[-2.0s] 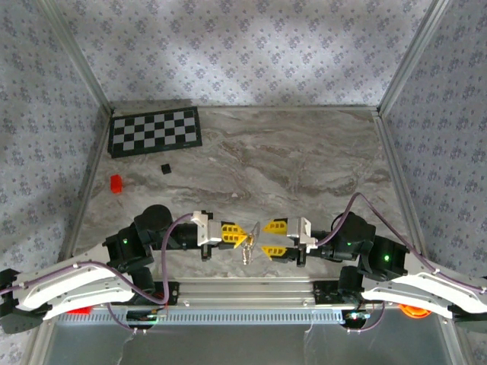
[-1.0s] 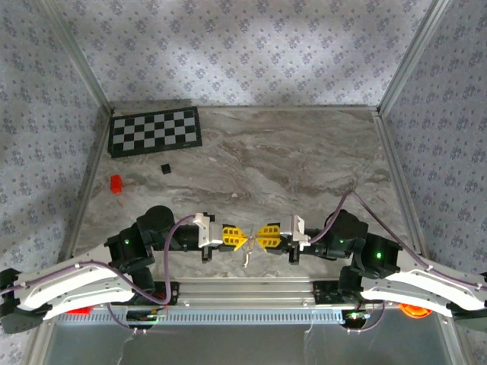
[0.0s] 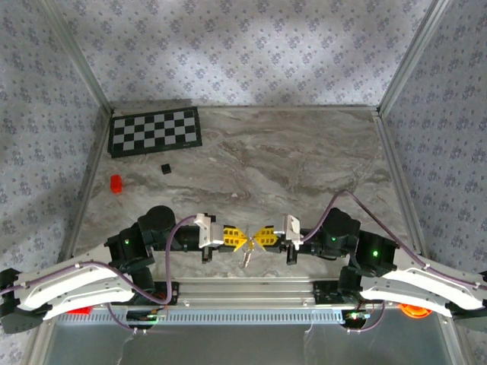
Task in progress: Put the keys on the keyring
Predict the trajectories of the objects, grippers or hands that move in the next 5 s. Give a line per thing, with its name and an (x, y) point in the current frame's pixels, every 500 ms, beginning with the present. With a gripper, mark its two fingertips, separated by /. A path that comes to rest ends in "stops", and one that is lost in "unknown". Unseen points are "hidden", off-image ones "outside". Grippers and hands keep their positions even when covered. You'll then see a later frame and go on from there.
robot's right gripper: (254, 238)/(254, 238) (255, 238)/(255, 233) (260, 243)/(261, 231) (259, 245)/(260, 235) (255, 249)/(256, 236) (253, 256)/(254, 239) (251, 254)/(252, 238) (250, 251)/(251, 237) (250, 243)/(252, 234) stops

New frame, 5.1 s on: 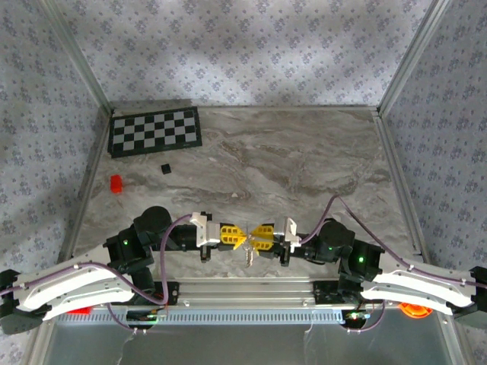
metal keyring plate with rings: (248, 244) (248, 245) (245, 242) (247, 240) (249, 237) (252, 234) (258, 225) (264, 216) (258, 202) (256, 190) (256, 179)
key with yellow tag: (253, 243) (253, 240) (253, 234) (256, 231) (258, 229) (260, 225) (261, 217) (263, 209) (263, 193) hidden hidden
robot's left gripper: (245, 236)/(245, 236) (245, 236)/(245, 236) (243, 234)/(243, 234) (244, 232)/(244, 232) (246, 231)/(246, 231) (247, 228)/(247, 228) (248, 229)/(248, 229) (237, 219)/(243, 234) (227, 211)/(241, 241) (223, 212)/(238, 240) (215, 208)/(233, 234)
robot's right gripper: (250, 242)/(251, 234) (250, 239)/(251, 238) (253, 232)/(253, 232) (257, 229)/(257, 229) (260, 228)/(260, 227) (259, 223)/(260, 222) (258, 220)/(258, 219) (263, 208)/(263, 208) (263, 191)/(263, 191) (266, 179)/(266, 179) (262, 167)/(262, 167)

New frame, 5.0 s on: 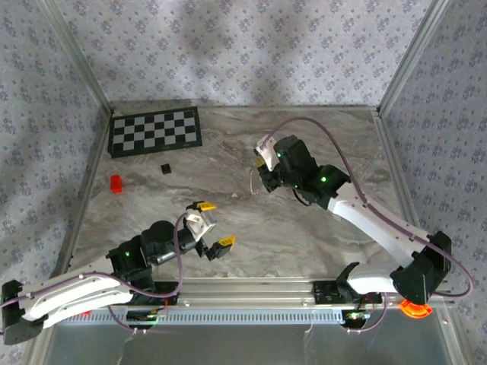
metal keyring plate with rings: (256, 179) (253, 172) (238, 168) (240, 167) (242, 176) (241, 182) (243, 187) (245, 192) (247, 197) (250, 199) (253, 202)
robot's right gripper: (261, 166)/(262, 166) (255, 156)/(256, 156) (246, 152)/(246, 151) (242, 161)/(242, 160) (243, 174)/(243, 174) (250, 191)/(250, 191) (254, 203)/(254, 203) (259, 210)/(259, 210) (265, 215)/(265, 215) (269, 218)/(269, 218) (270, 218)/(273, 217)

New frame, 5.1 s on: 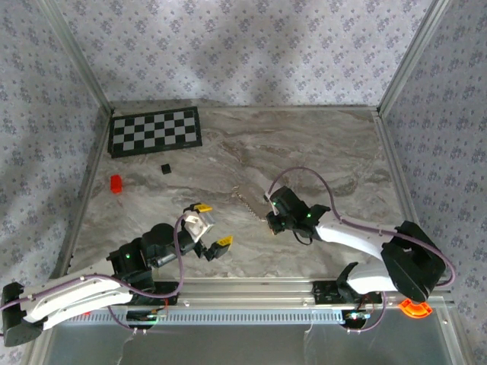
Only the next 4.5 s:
robot's left gripper: (212, 210)/(231, 235) (210, 207)/(230, 230) (180, 193)/(208, 207) (144, 189)/(176, 192) (131, 195)/(162, 193) (127, 196)/(156, 193) (126, 186)/(154, 181) (133, 181)/(159, 177) (130, 177)/(156, 172) (131, 178)/(157, 173)
robot's right gripper: (271, 218)/(273, 216) (276, 212)/(283, 209) (293, 204)/(311, 199) (308, 194)/(335, 193) (324, 188)/(353, 192) (323, 188)/(351, 189) (321, 182)/(348, 183) (322, 175)/(350, 176) (329, 173)/(356, 176) (331, 173)/(357, 176)

